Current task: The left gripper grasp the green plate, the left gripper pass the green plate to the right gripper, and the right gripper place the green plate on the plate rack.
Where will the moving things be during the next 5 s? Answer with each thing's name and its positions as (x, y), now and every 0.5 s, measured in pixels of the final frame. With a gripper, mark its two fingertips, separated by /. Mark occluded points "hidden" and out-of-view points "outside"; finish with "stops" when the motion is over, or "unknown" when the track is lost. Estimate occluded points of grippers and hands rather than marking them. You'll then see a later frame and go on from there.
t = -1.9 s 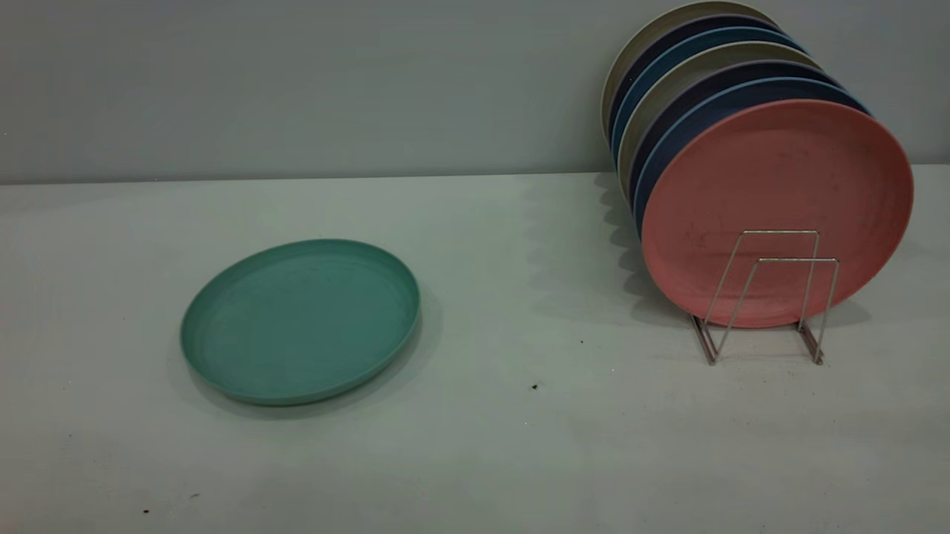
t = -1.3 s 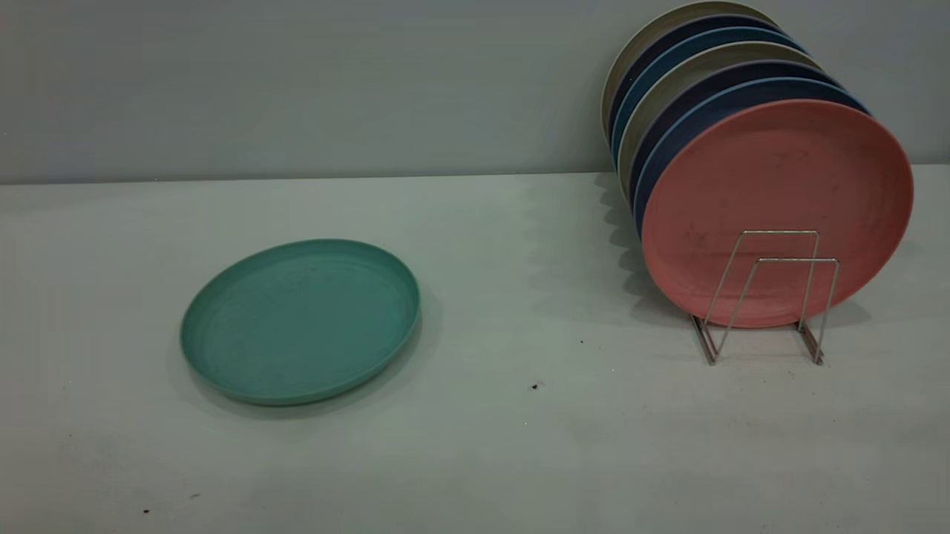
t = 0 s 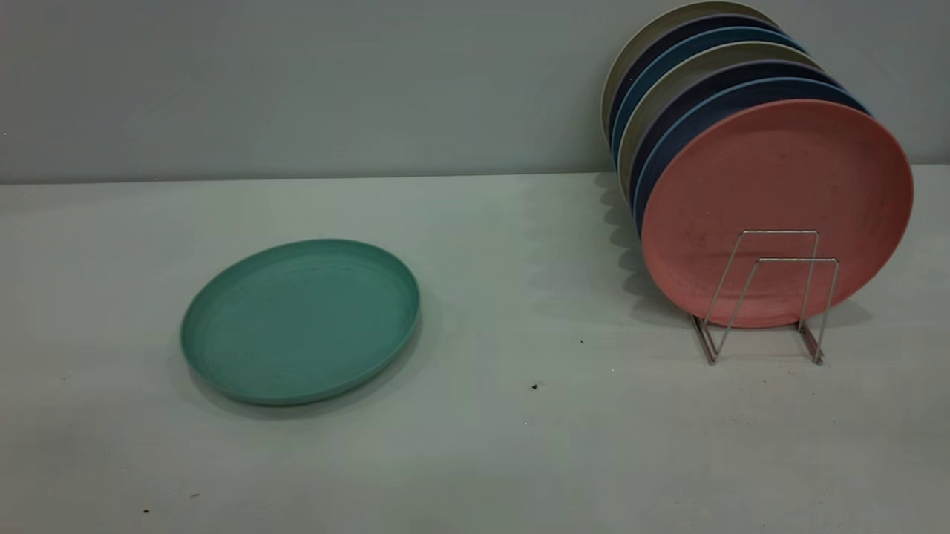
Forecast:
green plate: (300, 320) (300, 320) (300, 320) (300, 320) (300, 320) (309, 334) (316, 289) (364, 239) (433, 221) (459, 187) (591, 153)
robot's left gripper: outside outside outside/(64, 200) (14, 301)/(75, 286) (171, 346)/(215, 329) (203, 347)/(221, 340) (211, 271)/(212, 270) (253, 227)/(254, 226) (333, 217)/(334, 216) (342, 200)/(364, 183) (307, 77)/(341, 44)
robot's right gripper: outside outside (774, 132)/(823, 125) (631, 212)/(677, 219) (573, 200)/(615, 212) (560, 239)/(601, 256) (530, 217)/(569, 238) (516, 179)/(551, 210) (515, 179)/(545, 206) (540, 183)/(549, 189) (640, 134)/(646, 139)

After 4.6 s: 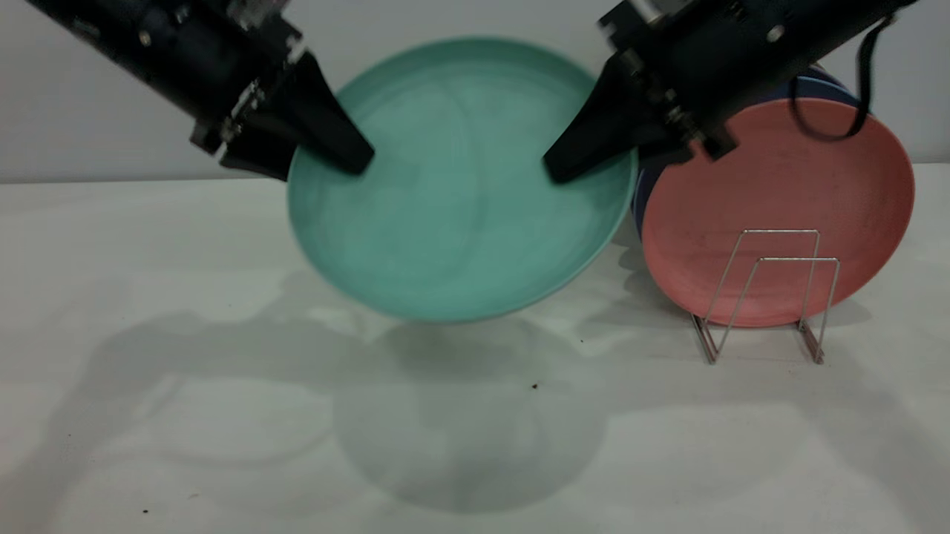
green plate: (462, 179) (623, 146) (766, 108) (802, 66) (794, 117) (788, 170) (793, 227) (796, 240) stops
robot's left gripper: (337, 185)/(366, 161) (290, 51)/(323, 22) (265, 23)/outside (264, 24)/outside (265, 22)/outside (265, 21)/outside outside outside outside outside outside
robot's right gripper: (558, 167)/(564, 172) (665, 116)/(671, 119) (839, 20)/(838, 12) outside (837, 41)/(836, 32) (837, 71)/(838, 55) (863, 62)/(863, 29) outside outside outside outside

